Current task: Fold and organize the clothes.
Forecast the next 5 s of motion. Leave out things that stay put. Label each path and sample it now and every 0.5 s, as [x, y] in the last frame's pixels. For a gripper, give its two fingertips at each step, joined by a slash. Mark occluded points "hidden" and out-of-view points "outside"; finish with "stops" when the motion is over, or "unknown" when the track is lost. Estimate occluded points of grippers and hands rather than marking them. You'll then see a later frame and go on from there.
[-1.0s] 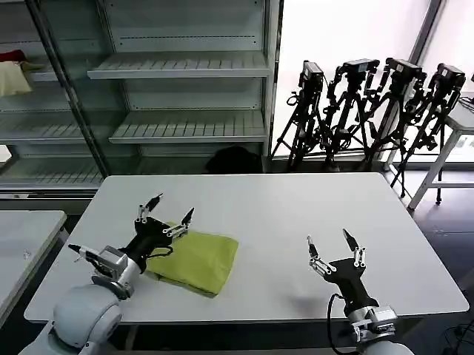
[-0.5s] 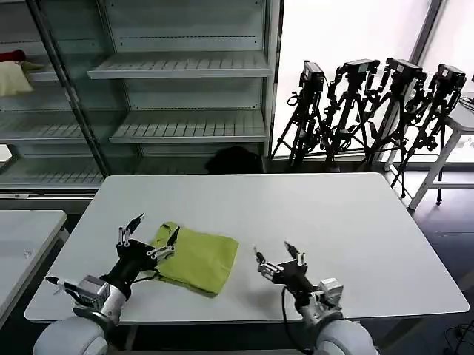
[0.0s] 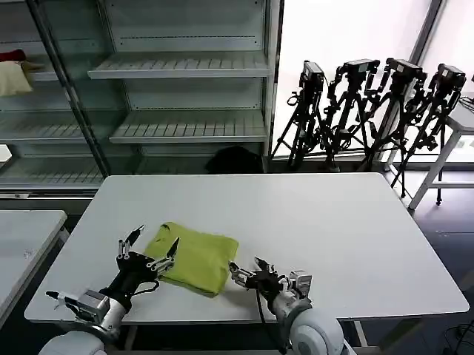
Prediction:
folded lime green shirt: [192, 257] [192, 257] [190, 256] [207, 246] [223, 237] [231, 235] stops
robot's left gripper: [148, 226]/[178, 236] [146, 227]/[176, 237] [147, 229]/[177, 239] [147, 229]/[177, 239] [147, 229]/[178, 239] [147, 230]/[177, 239] [142, 231]/[174, 239] [132, 239]/[165, 244] [128, 251]/[160, 255] [127, 254]/[160, 258] [127, 255]/[160, 259]
robot's right gripper: [228, 257]/[251, 255] [223, 259]/[224, 259] [220, 259]/[220, 259] [229, 244]/[229, 244] [252, 226]/[252, 226] [260, 223]/[282, 219] [308, 205]/[334, 200] [356, 238]/[390, 238] [366, 262]/[405, 264] [365, 271]/[404, 272] [363, 273]/[402, 274]

